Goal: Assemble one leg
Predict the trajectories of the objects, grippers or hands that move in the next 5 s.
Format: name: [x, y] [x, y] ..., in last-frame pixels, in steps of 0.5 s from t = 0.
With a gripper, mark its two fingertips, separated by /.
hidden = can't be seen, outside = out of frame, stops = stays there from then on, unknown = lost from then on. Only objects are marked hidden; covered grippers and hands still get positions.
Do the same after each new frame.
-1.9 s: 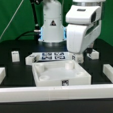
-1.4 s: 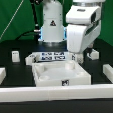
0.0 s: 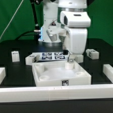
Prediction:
white square tabletop: [60, 73] [60, 73] [60, 73] [60, 74] [61, 74] [66, 75] [76, 76] [84, 76] [85, 76] stops
gripper: [71, 62]/[65, 55] [65, 62]/[61, 55] [63, 68]/[58, 60] [62, 68]/[58, 63] [60, 66]/[60, 65] [61, 66]/[61, 65] [77, 67]/[77, 66] [85, 68]/[84, 67] [86, 68]/[85, 67] [87, 71]/[84, 64] [88, 69]/[84, 62]

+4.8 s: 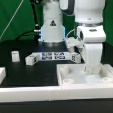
gripper: [88, 72]/[83, 64] [87, 58]/[85, 52] [86, 52]/[86, 46] [84, 50]/[94, 47] [86, 49]/[100, 47] [89, 50]/[103, 48] [88, 49]/[102, 47] [88, 50]/[102, 49] [91, 54]/[104, 52] [89, 55]/[102, 54] [92, 55]/[98, 54]

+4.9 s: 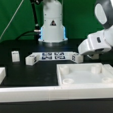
white table leg with tags: [93, 54] [93, 54] [93, 50] [93, 41] [96, 44] [98, 44] [98, 45] [97, 44] [99, 42] [102, 44] [103, 46]
gripper: [91, 55]/[99, 54] [92, 55]/[98, 54] [93, 47]/[99, 47] [93, 42]/[99, 41] [96, 43]/[102, 42] [96, 40]/[103, 39] [97, 40]/[104, 39] [94, 37]/[101, 36] [94, 35]/[101, 34] [99, 37]/[106, 36] [99, 38]/[107, 37]

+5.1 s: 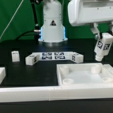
white table leg with tags: [104, 46] [108, 51] [108, 56] [110, 61] [110, 65] [110, 68] [110, 69] stops
gripper: [101, 38]/[108, 37] [107, 44]/outside [104, 46]/[112, 45] [106, 51]/outside [107, 56]/outside [106, 59]/outside [103, 60]/outside [101, 60]/outside [104, 53]/outside [105, 55]/outside [106, 53]/outside

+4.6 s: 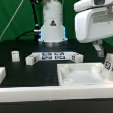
gripper: [105, 55]/outside [106, 54]/outside [107, 58]/outside [105, 60]/outside [101, 64]/outside [107, 63]/outside [107, 63]/outside [104, 63]/outside [103, 62]/outside [101, 62]/outside [100, 62]/outside

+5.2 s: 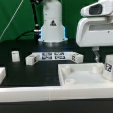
white square tabletop: [87, 76] [87, 76] [82, 76] [85, 76] [86, 76] stops
white table leg with tags: [111, 69] [111, 69] [107, 69] [109, 69] [110, 69] stops
gripper: [102, 62]/outside [100, 64]/outside [105, 63]/outside [105, 62]/outside [105, 62]/outside [107, 61]/outside [106, 61]/outside [100, 61]/outside [99, 62]/outside [99, 63]/outside [105, 63]/outside

